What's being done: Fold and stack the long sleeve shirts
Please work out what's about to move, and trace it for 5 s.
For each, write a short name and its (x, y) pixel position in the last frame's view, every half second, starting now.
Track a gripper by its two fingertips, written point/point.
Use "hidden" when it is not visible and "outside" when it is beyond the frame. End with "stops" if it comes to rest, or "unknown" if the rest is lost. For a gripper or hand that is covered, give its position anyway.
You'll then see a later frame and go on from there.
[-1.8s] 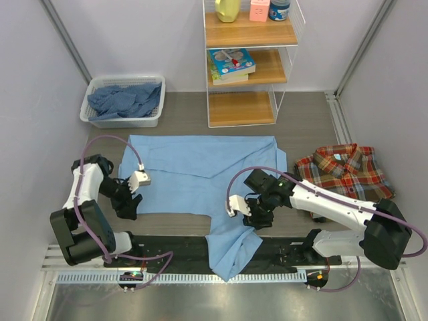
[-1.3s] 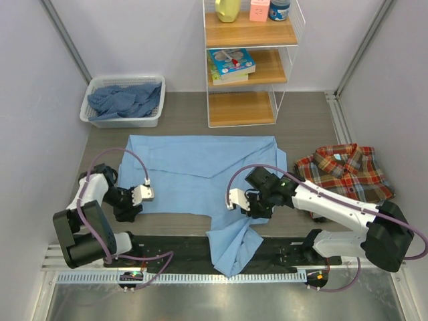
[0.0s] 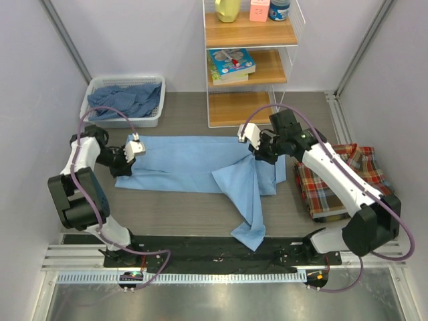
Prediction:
robot's left gripper: (132, 174)/(132, 174) (131, 165)/(135, 172) (141, 167)/(146, 174) (142, 170)/(146, 176) (141, 171)/(146, 177) (149, 166)/(156, 178) (150, 165)/(160, 177) (148, 163)/(160, 176) (155, 129)/(167, 141) (162, 147)/(172, 159) (162, 154)/(172, 165)
robot's right gripper: (256, 157)/(256, 157) (253, 155)/(253, 155) (248, 155)/(248, 155) (246, 145)/(246, 145) (246, 151)/(246, 151) (265, 169)/(268, 150) (253, 231)/(235, 216) (239, 217)/(239, 217) (243, 170)/(243, 170) (248, 204)/(249, 187) (240, 223)/(227, 207)

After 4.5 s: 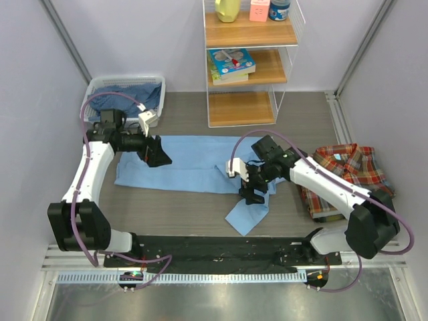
robot's left gripper: (162, 149)/(172, 161) (161, 155)/(171, 166) (160, 155)/(170, 167) (187, 141)/(195, 154) (187, 158)/(198, 156) (204, 150)/(211, 147) (210, 143)/(212, 143) (205, 98)/(205, 98) (196, 104)/(196, 104) (174, 136)/(174, 136) (155, 149)/(153, 156)
robot's right gripper: (246, 204)/(245, 185) (242, 223)/(230, 209) (223, 184)/(223, 184) (219, 139)/(219, 139) (219, 135)/(219, 135) (216, 136)/(216, 136) (217, 134)/(217, 134) (232, 131)/(243, 113) (247, 149)/(251, 143) (246, 164)/(251, 156) (248, 170)/(252, 163)

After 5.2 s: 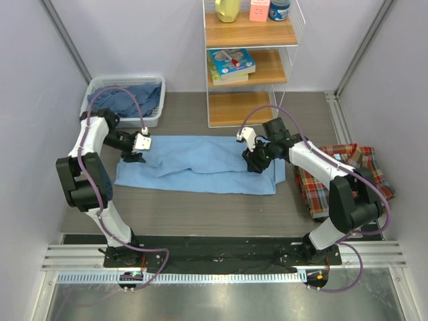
robot's left gripper: (149, 149)/(146, 162) (153, 157)/(153, 168) (138, 165)/(145, 166) (139, 170)/(146, 168) (145, 166)/(145, 166) (133, 162)/(138, 161) (114, 146)/(129, 140) (118, 163)/(129, 155) (132, 161)/(139, 155) (140, 164)/(141, 162) (142, 158)/(142, 157)
robot's right gripper: (248, 170)/(252, 163) (247, 170)/(250, 166) (249, 177)/(252, 173) (250, 178)/(253, 175) (251, 177)/(254, 174) (251, 177)/(254, 174) (241, 166)/(245, 161) (238, 164)/(242, 160) (239, 163)/(243, 159) (240, 164)/(244, 160) (242, 161)/(246, 157)

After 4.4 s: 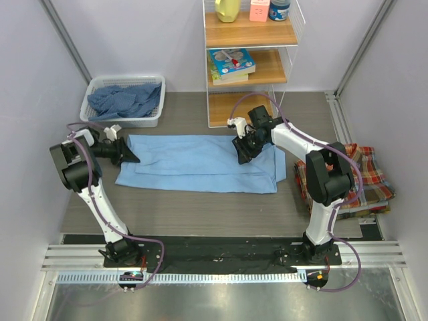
light blue long sleeve shirt: (202, 164) (204, 163) (205, 162) (207, 161) (206, 161) (206, 161) (205, 161) (204, 162) (208, 162) (216, 163) (221, 163)
robot's left gripper: (138, 163)/(141, 160) (142, 160)/(142, 160) (147, 150)/(148, 150) (154, 146)/(154, 146) (151, 146)/(152, 146) (150, 148)/(151, 148) (151, 150)/(151, 150) (151, 150)/(151, 150) (159, 148)/(159, 148) (178, 152)/(178, 152) (190, 157)/(192, 156)
robot's right gripper: (239, 163)/(244, 159) (241, 163)/(245, 159) (244, 159)/(249, 156) (238, 160)/(242, 158) (197, 152)/(200, 152) (178, 148)/(179, 149) (172, 157)/(173, 157) (174, 155)/(177, 154) (219, 161)/(222, 161) (221, 171)/(224, 171) (220, 171)/(223, 171)

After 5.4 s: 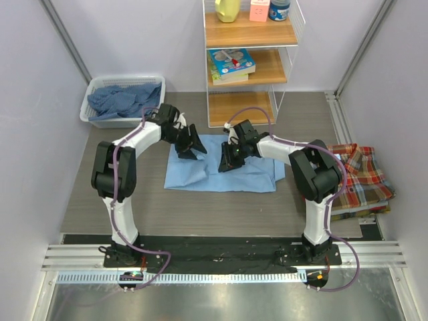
light blue long sleeve shirt: (223, 163) (223, 163) (224, 164) (233, 178) (234, 181) (231, 182) (215, 195) (208, 201) (209, 196) (213, 184) (213, 184)
robot's left gripper: (198, 158)/(207, 152) (189, 140)/(196, 140) (179, 177)/(181, 179) (216, 205)/(218, 208) (179, 152)/(194, 160) (158, 131)/(178, 137) (152, 141)/(172, 146) (165, 165)/(178, 170) (179, 184)/(187, 188) (181, 186)/(191, 189) (181, 185)/(192, 188)
robot's right gripper: (220, 171)/(223, 170) (232, 160)/(236, 160) (244, 165)/(247, 165) (259, 164)/(263, 164) (249, 165)/(259, 162) (219, 172)/(231, 166) (197, 198)/(198, 188) (222, 169)/(225, 160) (232, 184)/(235, 181) (230, 170)/(241, 163) (239, 189)/(250, 186)

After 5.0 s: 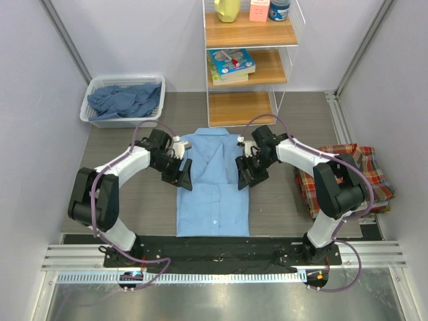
light blue long sleeve shirt: (213, 184) (213, 184) (213, 184) (213, 183) (212, 180) (212, 176) (212, 172) (212, 171) (215, 183) (217, 192) (217, 190)
robot's left gripper: (181, 186)/(192, 189) (182, 188)/(192, 190) (189, 190)/(189, 190) (184, 188)/(184, 188) (183, 188)/(183, 188) (176, 176)/(185, 179) (196, 206)/(197, 222) (211, 211)/(210, 218) (215, 219)/(215, 220) (214, 208)/(214, 208) (215, 170)/(214, 175)
robot's right gripper: (239, 189)/(250, 186) (236, 191)/(244, 190) (237, 190)/(237, 190) (233, 185)/(233, 185) (235, 187)/(235, 187) (233, 176)/(240, 173) (224, 177)/(227, 175) (218, 185)/(220, 184) (212, 182)/(216, 179) (217, 157)/(222, 154) (223, 154)/(228, 151)

